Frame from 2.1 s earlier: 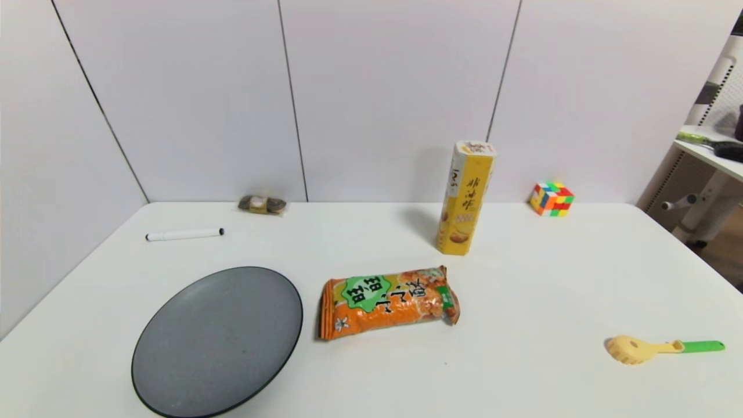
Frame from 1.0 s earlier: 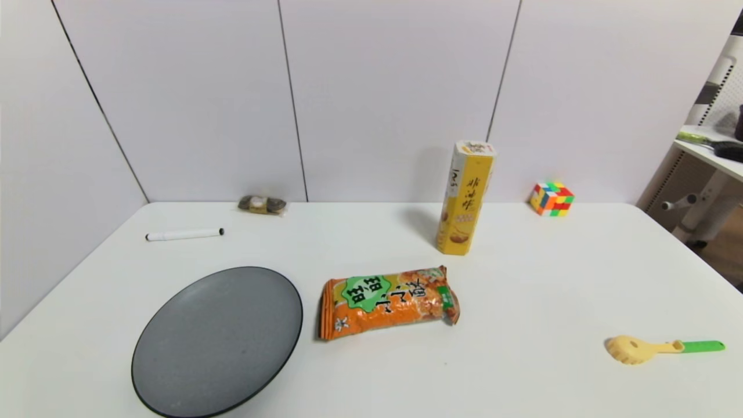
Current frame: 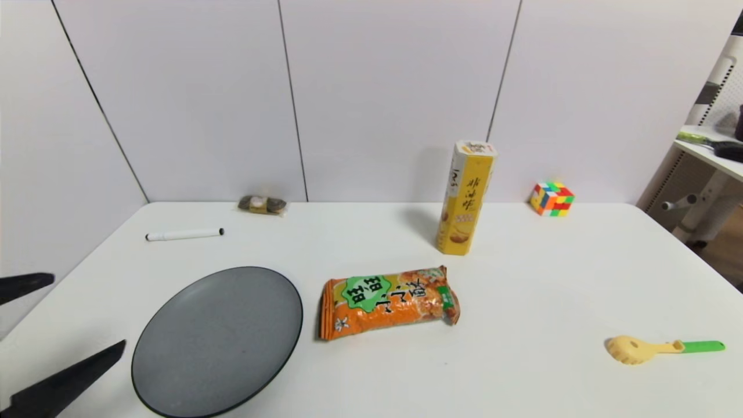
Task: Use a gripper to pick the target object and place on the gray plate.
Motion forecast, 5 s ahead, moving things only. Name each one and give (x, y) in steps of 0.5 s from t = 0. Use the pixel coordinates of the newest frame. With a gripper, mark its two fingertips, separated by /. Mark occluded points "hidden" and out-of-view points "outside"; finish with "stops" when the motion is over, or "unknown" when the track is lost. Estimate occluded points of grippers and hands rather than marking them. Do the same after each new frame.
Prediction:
yellow and white chip box: (466, 197) (466, 197) (466, 197) (466, 197) (466, 197) (466, 197) (466, 197) (466, 197) (464, 196) (458, 193) (440, 172)
robot's left gripper: (45, 268)/(118, 326) (258, 199)/(306, 249) (358, 171)/(408, 207) (418, 147)/(474, 169) (445, 174)/(500, 197) (441, 168)/(495, 188) (450, 158)/(504, 176) (448, 152)/(499, 172) (447, 157)/(491, 175) (452, 158)/(477, 169) (435, 135)/(460, 148)

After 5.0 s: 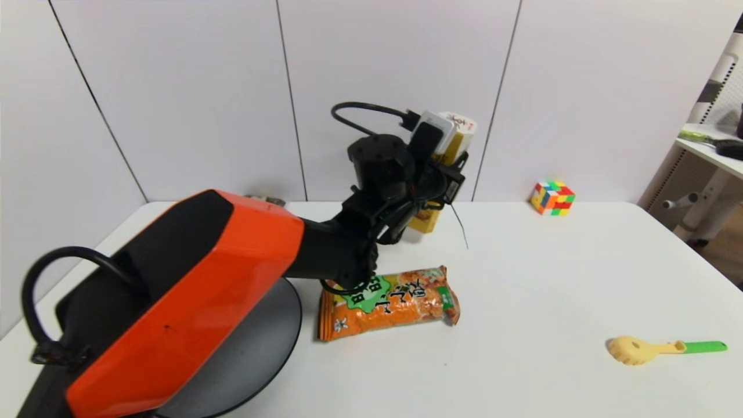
yellow and white chip box: (440, 172) (326, 163) (240, 199) (207, 245) (201, 266) (205, 275) (197, 278) (189, 278) stops
robot's left gripper: (435, 135)/(460, 148) (324, 124)/(350, 138) (225, 149)/(255, 160) (192, 199)/(223, 210) (183, 210)/(215, 220) (191, 227)/(222, 237) (190, 227)/(233, 240) (159, 211)/(218, 226) (80, 217)/(157, 233) outside/(59, 250) outside/(5, 341)

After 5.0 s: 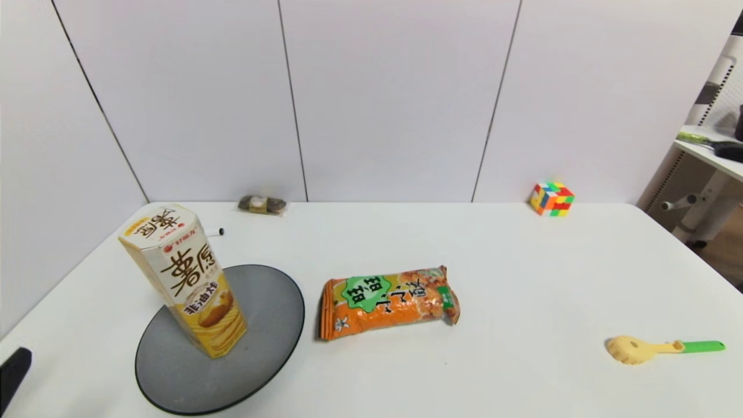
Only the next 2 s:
robot's left gripper: outside/(5, 341) outside/(8, 376) outside outside outside

